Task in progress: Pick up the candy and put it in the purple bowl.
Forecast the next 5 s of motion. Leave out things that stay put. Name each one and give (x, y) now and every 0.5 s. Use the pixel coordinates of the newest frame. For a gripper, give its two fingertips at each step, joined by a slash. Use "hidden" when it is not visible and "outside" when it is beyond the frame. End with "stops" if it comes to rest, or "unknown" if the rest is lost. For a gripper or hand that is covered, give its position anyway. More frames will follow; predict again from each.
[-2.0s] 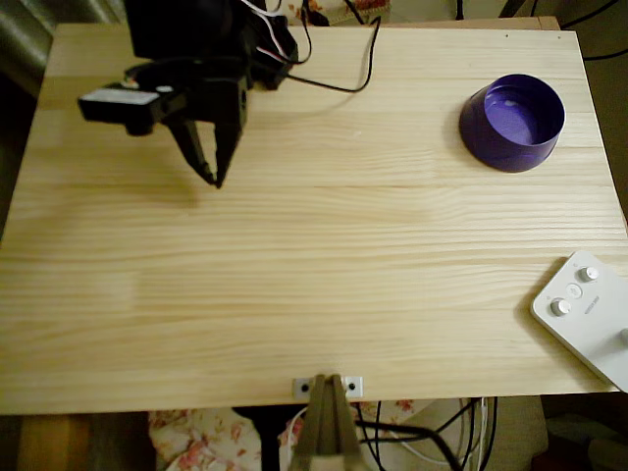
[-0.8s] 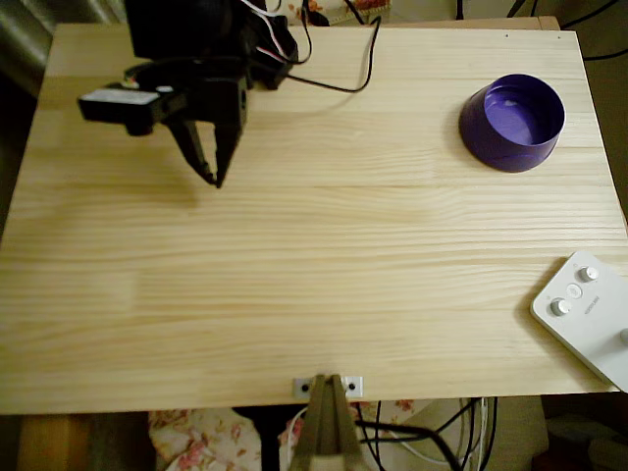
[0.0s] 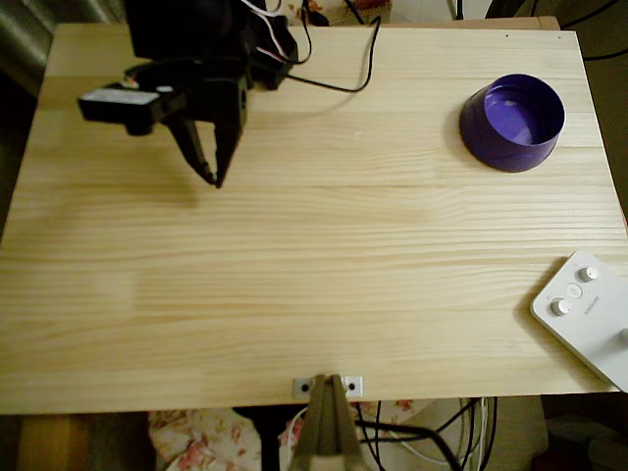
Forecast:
gripper: (218, 187)/(218, 187) (218, 187)/(218, 187) (218, 187)/(218, 187) (218, 187)/(218, 187) (218, 187)/(218, 187) (218, 187)/(218, 187) (230, 187)/(230, 187) (232, 180)/(232, 180) (247, 159)/(247, 159) (318, 140)/(318, 140) (393, 130)/(393, 130)

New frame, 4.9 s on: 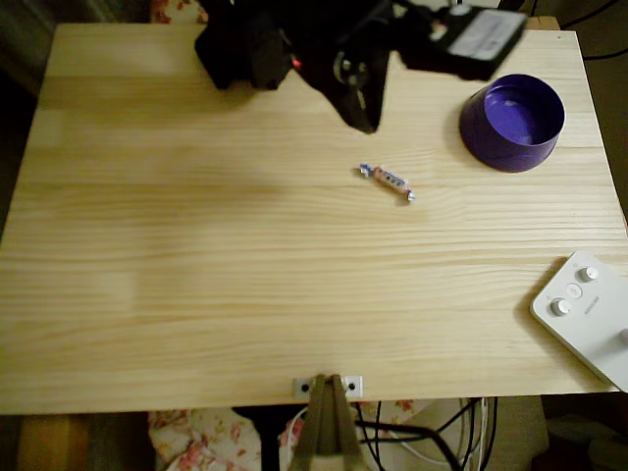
wrapped candy: (389, 182) (389, 182) (389, 182) (389, 182) (389, 182) (387, 179) (465, 85) (544, 50) (540, 79) (514, 107) (515, 115)
gripper: (376, 132)/(376, 132) (405, 141)/(395, 157) (389, 155)/(376, 175) (399, 167)/(386, 186) (399, 178)/(385, 197) (397, 181)/(392, 188) (466, 104)/(461, 113) (579, 22)/(578, 33) (549, 86)/(548, 96) (541, 87)/(539, 106) (518, 99)/(517, 99)

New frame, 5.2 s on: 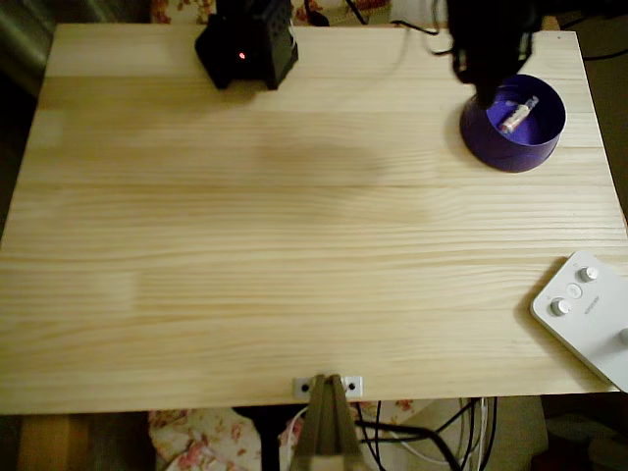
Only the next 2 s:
gripper: (483, 109)/(483, 109) (331, 169)/(331, 169) (212, 185)/(212, 185) (223, 177)/(223, 177) (222, 177)/(222, 177)

